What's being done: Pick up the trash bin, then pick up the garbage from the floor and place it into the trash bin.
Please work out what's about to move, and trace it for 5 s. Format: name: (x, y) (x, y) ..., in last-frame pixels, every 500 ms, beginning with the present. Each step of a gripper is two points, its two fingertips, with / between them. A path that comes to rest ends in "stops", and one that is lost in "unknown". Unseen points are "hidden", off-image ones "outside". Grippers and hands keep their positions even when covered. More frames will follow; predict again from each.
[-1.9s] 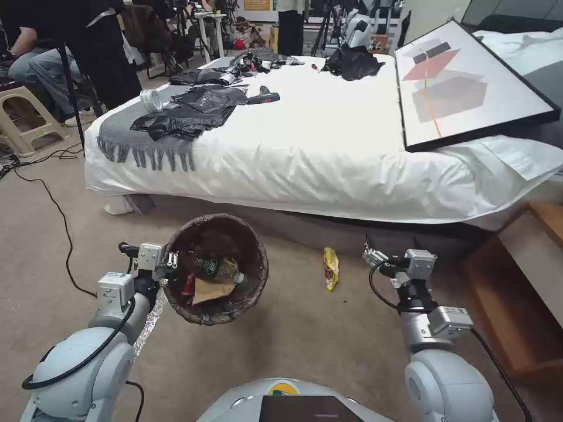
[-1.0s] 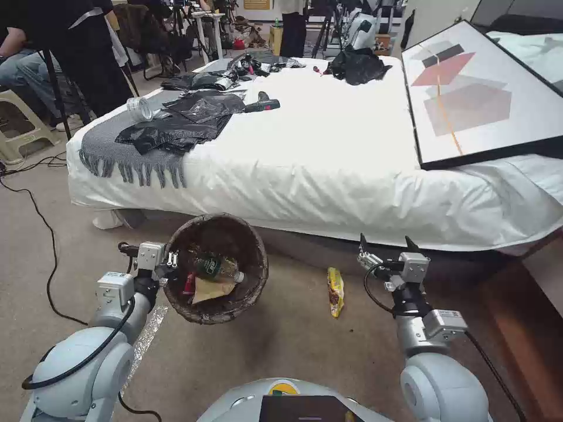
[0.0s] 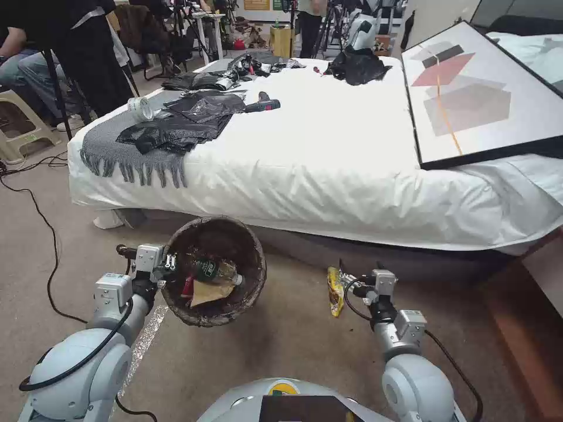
yellow snack wrapper: (335, 292) (335, 292) (335, 292) (335, 292) (335, 292) (335, 292) (335, 292) (335, 292) (337, 292) (341, 292) (350, 280)
robot's right gripper: (376, 263)/(341, 261) (359, 279)/(331, 276) (352, 288)/(325, 284) (348, 296)/(323, 291) (349, 291)/(324, 286) (345, 288)/(321, 283) (346, 291)/(322, 286) (348, 295)/(324, 290) (341, 293)/(328, 291) (335, 292)/(335, 292) (348, 281)/(348, 281)

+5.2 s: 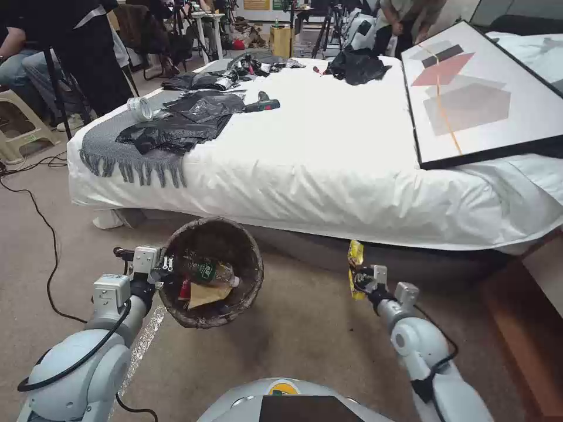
yellow snack wrapper: (356, 269) (336, 236) (289, 211) (244, 212) (220, 226) (206, 237) (210, 248) (231, 275) stops
robot's right gripper: (351, 267)/(351, 267) (335, 237)/(335, 237) (291, 210)/(291, 210) (240, 215)/(240, 215) (217, 233)/(217, 233) (207, 245)/(207, 245) (213, 238)/(196, 251) (225, 232)/(193, 258) (242, 214)/(209, 238) (309, 192)/(275, 211) (381, 212)/(339, 217)

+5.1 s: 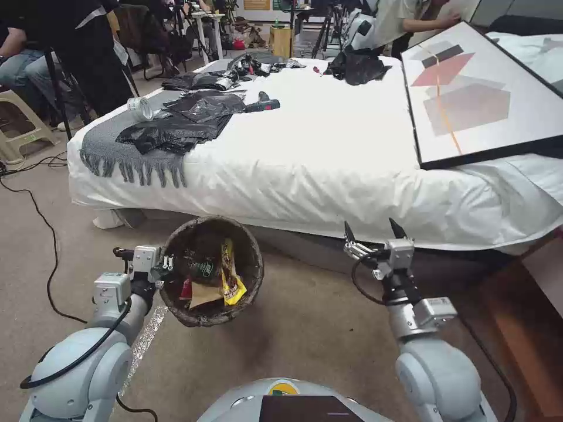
crushed red paper cup: hidden hidden hidden (252, 291) (269, 289) (287, 290) (308, 293) stops
robot's right gripper: (389, 221)/(347, 224) (404, 235)/(360, 235) (403, 234)/(360, 234) (402, 233)/(360, 232) (400, 233)/(358, 233) (399, 234)/(358, 233) (399, 235)/(358, 234) (394, 237)/(355, 236) (362, 248)/(331, 244) (337, 265)/(309, 261) (329, 272)/(304, 269)

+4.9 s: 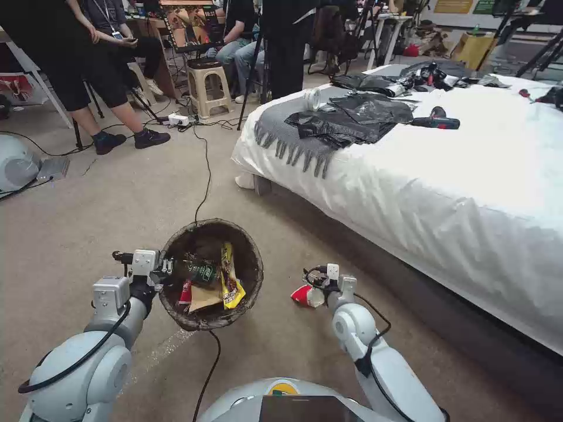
crushed red paper cup: (311, 293) (311, 293) (311, 293) (311, 293) (311, 293) (312, 292) (313, 292) (313, 293) (316, 293) (324, 273) (309, 240)
robot's right gripper: (329, 273)/(303, 270) (331, 276)/(307, 272) (331, 283)/(307, 278) (328, 290)/(304, 284) (329, 296)/(305, 290) (327, 296)/(307, 291) (326, 296)/(311, 292) (323, 293)/(315, 291) (321, 291)/(320, 291) (329, 268)/(327, 268) (332, 217)/(331, 217)

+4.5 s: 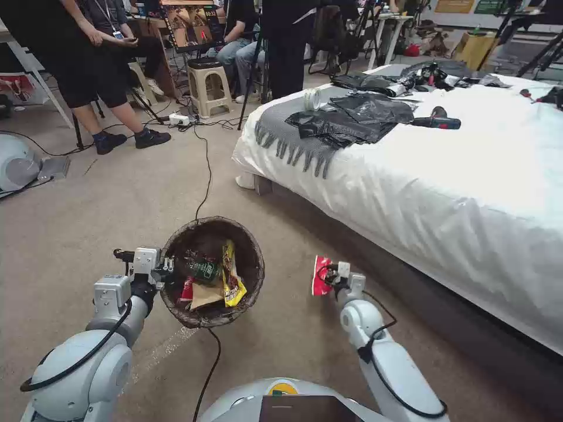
crushed red paper cup: (325, 275) (310, 242) (293, 218) (265, 231) (237, 244) (214, 257) (217, 274) (217, 278) stops
robot's right gripper: (328, 269)/(327, 269) (333, 220)/(331, 220) (293, 199)/(291, 199) (239, 209)/(238, 210) (219, 224)/(218, 225) (217, 234)/(207, 242) (223, 231)/(196, 252) (247, 209)/(213, 231) (348, 180)/(310, 193) (415, 225)/(370, 225) (413, 225)/(369, 224)

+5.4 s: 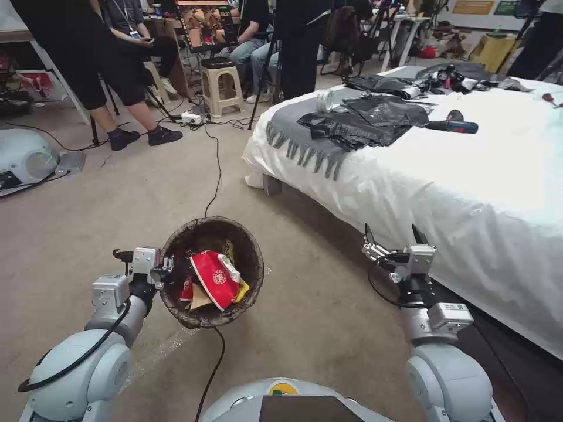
round trash bin with dark liner: (211, 272) (210, 273) (211, 273) (211, 272) (211, 272) (211, 271) (212, 270) (217, 273) (222, 276) (218, 276) (221, 283)
yellow snack wrapper: (233, 273) (232, 274) (232, 274) (232, 273) (232, 272) (232, 271) (233, 271) (239, 274) (244, 277) (241, 278) (244, 285)
crushed red paper cup: (216, 278) (216, 280) (216, 279) (216, 278) (216, 278) (216, 277) (217, 277) (222, 279) (228, 282) (224, 282) (228, 288)
robot's left gripper: (174, 244)/(175, 244) (173, 245)/(174, 245) (173, 245)/(174, 245) (173, 244)/(174, 244) (173, 244)/(174, 244) (172, 243)/(174, 243) (173, 242)/(174, 242) (177, 245)/(178, 245) (185, 245)/(186, 245) (185, 248)/(187, 248) (190, 257)/(191, 257)
robot's right gripper: (412, 227)/(367, 225) (407, 227)/(364, 226) (406, 227)/(363, 226) (405, 227)/(362, 226) (406, 227)/(363, 225) (406, 227)/(364, 225) (409, 226)/(367, 224) (412, 225)/(369, 222) (412, 226)/(370, 222) (404, 226)/(363, 222) (399, 226)/(359, 222)

